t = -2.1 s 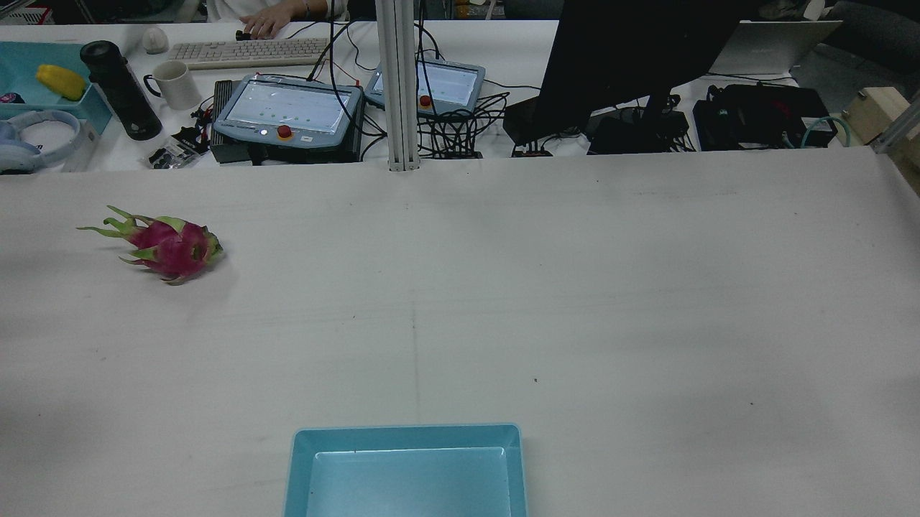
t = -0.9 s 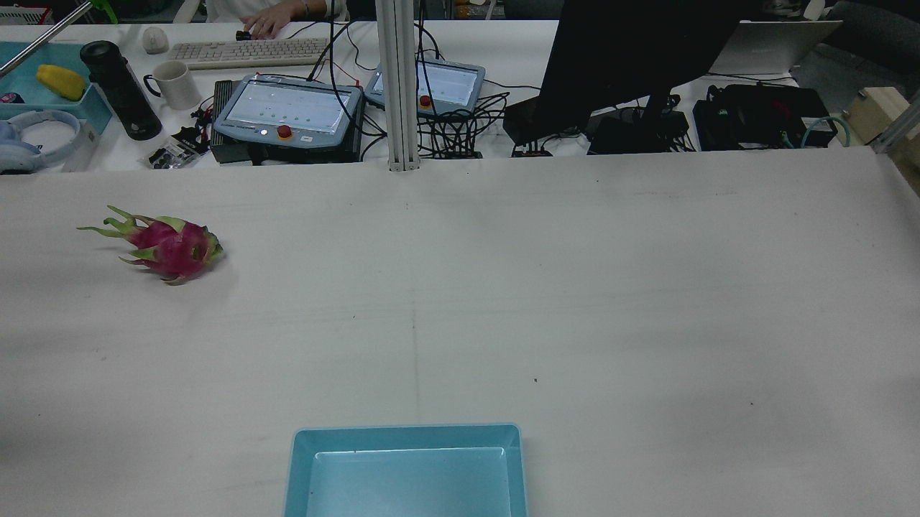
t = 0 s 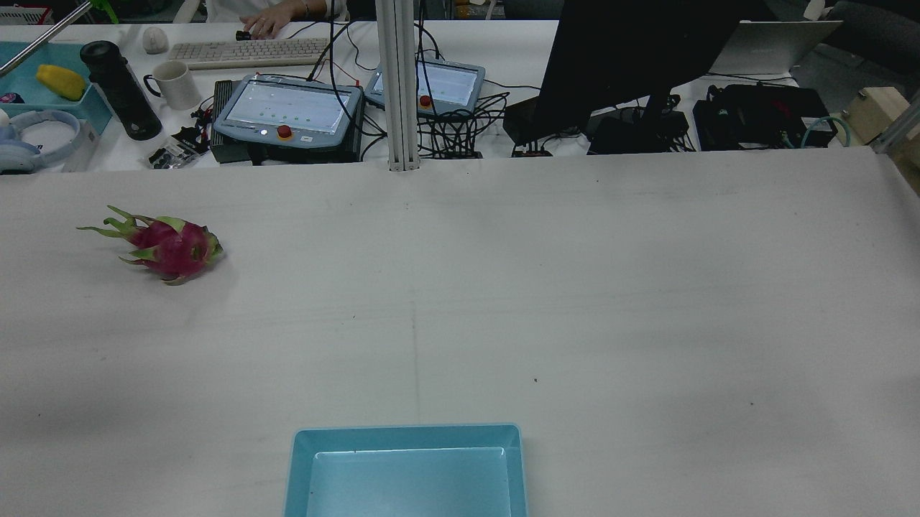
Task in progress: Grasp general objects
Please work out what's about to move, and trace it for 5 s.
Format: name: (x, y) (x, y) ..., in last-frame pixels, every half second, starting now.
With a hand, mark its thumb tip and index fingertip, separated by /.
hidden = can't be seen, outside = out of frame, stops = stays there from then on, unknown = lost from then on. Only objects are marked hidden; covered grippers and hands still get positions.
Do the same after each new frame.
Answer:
white five-fingered robot hand: outside (86, 199)/(104, 65) (123, 234)/(139, 109) (152, 269)/(171, 150) (162, 271)/(176, 158) (170, 271)/(184, 162) (170, 284)/(183, 188) (173, 294)/(183, 203) (174, 297)/(183, 210) (171, 290)/(180, 208) (167, 282)/(177, 206)

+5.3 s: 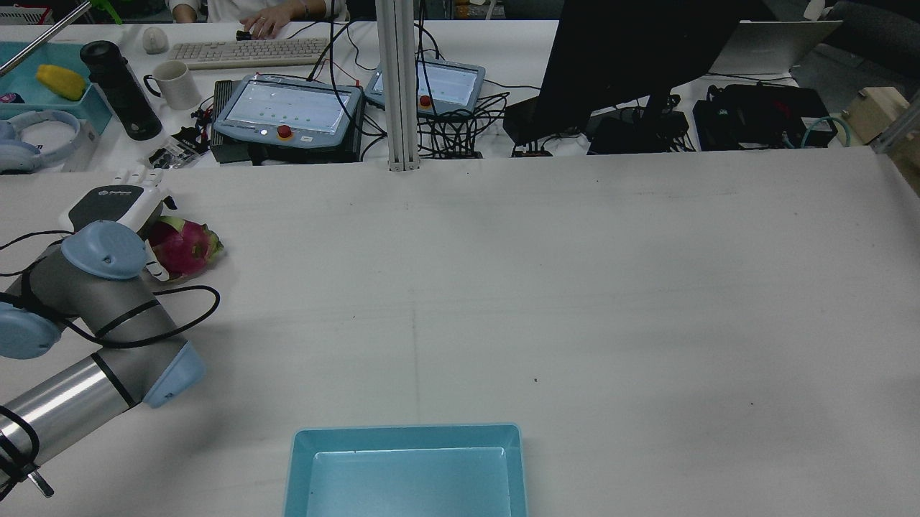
pink dragon fruit: (175, 246) (175, 244) (177, 238) (186, 214) (193, 179) (205, 136) (254, 117) (340, 168) (432, 280) (474, 388) (479, 438)
white five-fingered robot hand: (165, 279)/(175, 205) (162, 274)/(171, 210) (165, 266)/(170, 210) (177, 243)/(178, 186) (182, 210)/(183, 146) (190, 169)/(188, 102) (236, 153)/(235, 80) (313, 203)/(331, 124) (394, 309)/(430, 231) (433, 412)/(476, 338) (436, 454)/(490, 379)

